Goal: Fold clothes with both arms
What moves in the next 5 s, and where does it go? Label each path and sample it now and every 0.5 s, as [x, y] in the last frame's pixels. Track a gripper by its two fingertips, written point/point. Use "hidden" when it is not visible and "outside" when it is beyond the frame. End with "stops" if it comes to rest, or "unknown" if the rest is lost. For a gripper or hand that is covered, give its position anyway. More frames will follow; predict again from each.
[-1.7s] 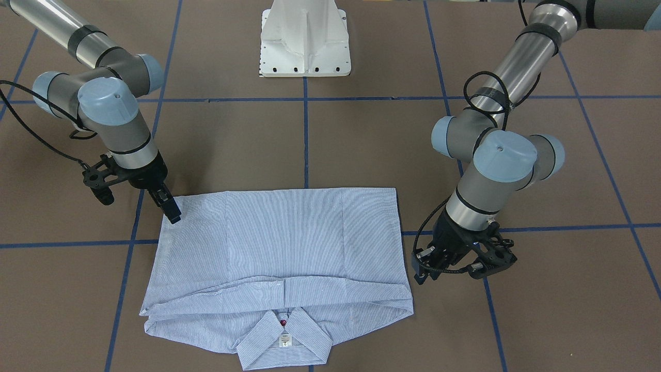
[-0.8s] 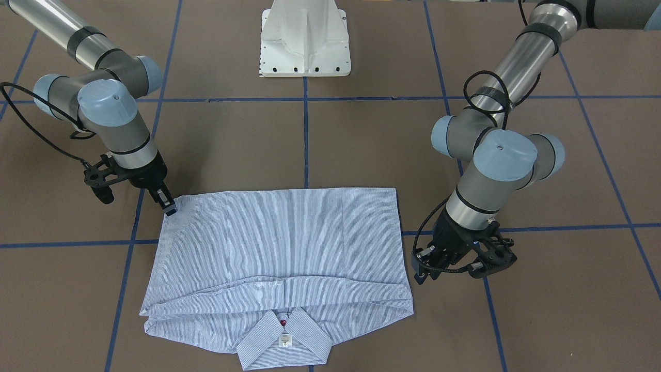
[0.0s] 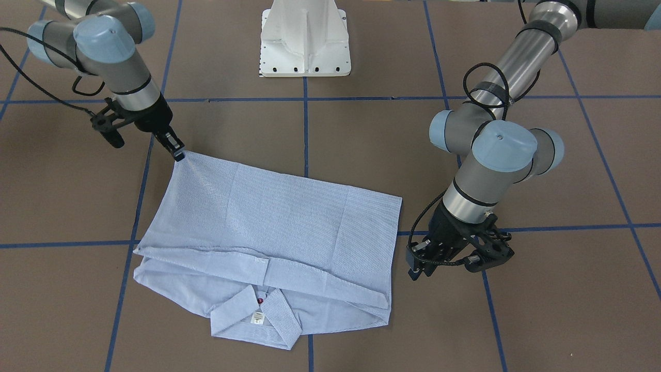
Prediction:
light blue striped shirt: [272, 247] [256, 187] [246, 147] [246, 147] [246, 147] [246, 147] [246, 147] [247, 147] [248, 148] [271, 169] [304, 200]
robot's left gripper: [425, 274]/[412, 278] [413, 254]/[400, 256] [409, 230]/[395, 230] [396, 187]/[379, 186] [370, 164]/[355, 167] [363, 160]/[349, 164] [361, 161]/[348, 164] [361, 162]/[350, 164] [357, 164]/[357, 164] [379, 197]/[379, 197] [406, 281]/[406, 281]
robot's right gripper: [181, 159]/[180, 158] [210, 70]/[210, 70] [224, 35]/[215, 29] [209, 108]/[186, 88] [162, 184]/[133, 166] [145, 211]/[114, 193] [144, 216]/[113, 197] [144, 218]/[113, 199] [143, 219]/[113, 199] [146, 220]/[116, 200] [152, 220]/[122, 200]

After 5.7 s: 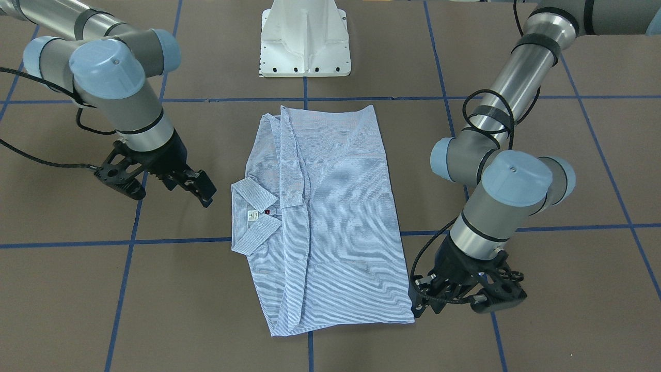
robot's left gripper: [432, 312]/[414, 315] [457, 253]/[439, 252] [472, 234]/[455, 233] [474, 231]/[457, 229] [474, 230]/[456, 228] [473, 229]/[455, 228] [472, 229]/[453, 227] [471, 229]/[453, 227] [471, 222]/[452, 219] [473, 216]/[455, 213] [473, 215]/[455, 213]
robot's right gripper: [207, 204]/[175, 189] [271, 160]/[237, 155] [290, 131]/[256, 132] [293, 119]/[260, 124] [289, 119]/[257, 124] [268, 122]/[236, 128] [253, 123]/[220, 128] [240, 123]/[205, 127] [267, 135]/[233, 140] [277, 153]/[243, 158] [260, 163]/[225, 168]

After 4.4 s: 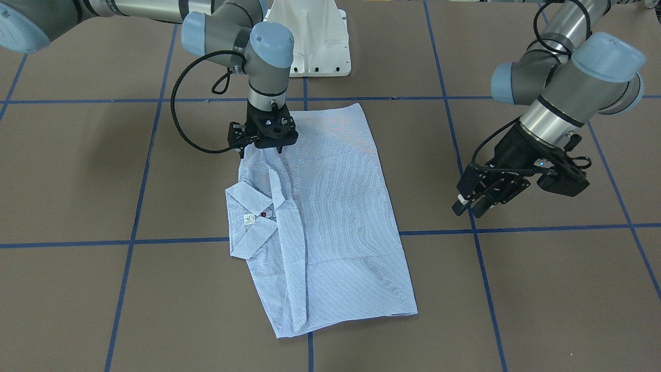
robot's left gripper: [473, 216]/[455, 213] [473, 215]/[455, 213] [472, 214]/[454, 211] [469, 211]/[450, 207] [461, 203]/[443, 198] [458, 201]/[440, 196] [454, 198]/[435, 191] [448, 191]/[429, 183] [447, 189]/[429, 181] [449, 187]/[431, 179] [453, 186]/[435, 178]
robot's right gripper: [277, 152]/[243, 156] [265, 161]/[230, 166] [232, 170]/[195, 176] [235, 174]/[196, 179] [255, 172]/[218, 168] [268, 168]/[240, 153] [253, 159]/[236, 138] [261, 139]/[247, 120] [264, 131]/[249, 114] [262, 130]/[251, 117] [257, 125]/[255, 123]

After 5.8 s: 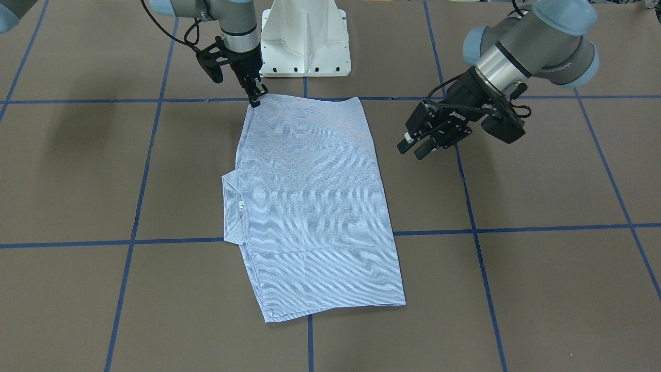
light blue striped shirt: [313, 209] [312, 204] [310, 199] [310, 198] [310, 198] [310, 198] [309, 196] [309, 195] [310, 207] [312, 223] [313, 238]
robot's left gripper: [416, 157]/[400, 151] [373, 109]/[360, 108] [364, 89]/[353, 92] [367, 90]/[357, 94] [362, 92]/[351, 96] [356, 96]/[353, 97] [351, 87]/[350, 87] [349, 72]/[349, 72] [355, 114]/[355, 114] [371, 163]/[371, 163] [382, 206]/[382, 206]
robot's right gripper: [256, 107]/[255, 106] [259, 99]/[258, 98] [260, 97]/[259, 96] [258, 98]/[257, 97] [257, 97]/[257, 97] [257, 97]/[257, 97] [256, 99]/[256, 98] [252, 101]/[251, 101] [251, 135]/[251, 134] [251, 181]/[250, 180] [259, 229]/[258, 228]

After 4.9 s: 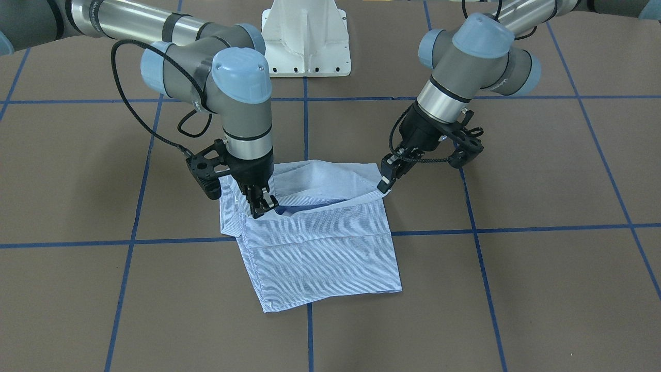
light blue striped shirt: [313, 235] [314, 245] [314, 256] [315, 267] stops
robot's left gripper: [381, 192]/[381, 192] [384, 235]/[384, 235] [388, 262]/[387, 262] [385, 281]/[385, 282] [387, 292]/[387, 292] [410, 300]/[397, 309] [450, 285]/[437, 290] [530, 260]/[513, 256] [616, 256]/[593, 249] [660, 213]/[632, 204] outside/[639, 169]
robot's right gripper: [257, 217]/[257, 216] [260, 248]/[259, 247] [255, 272]/[254, 271] [252, 284]/[251, 283] [253, 293]/[251, 291] [253, 315]/[234, 298] [197, 345]/[164, 315] [92, 330]/[53, 311] outside outside outside

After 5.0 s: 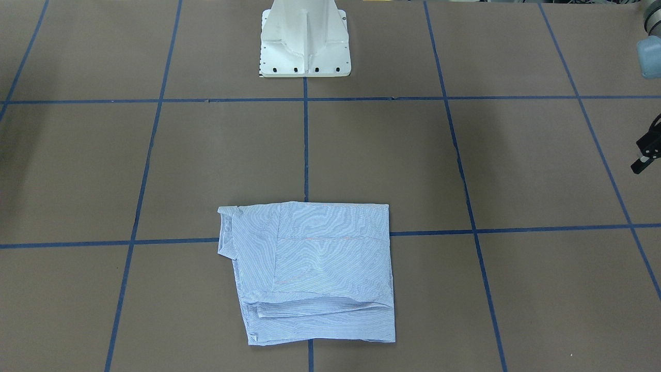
robot's left gripper: outside/[639, 170] outside/[649, 153] outside/[648, 146] outside/[650, 141] outside outside outside outside stops

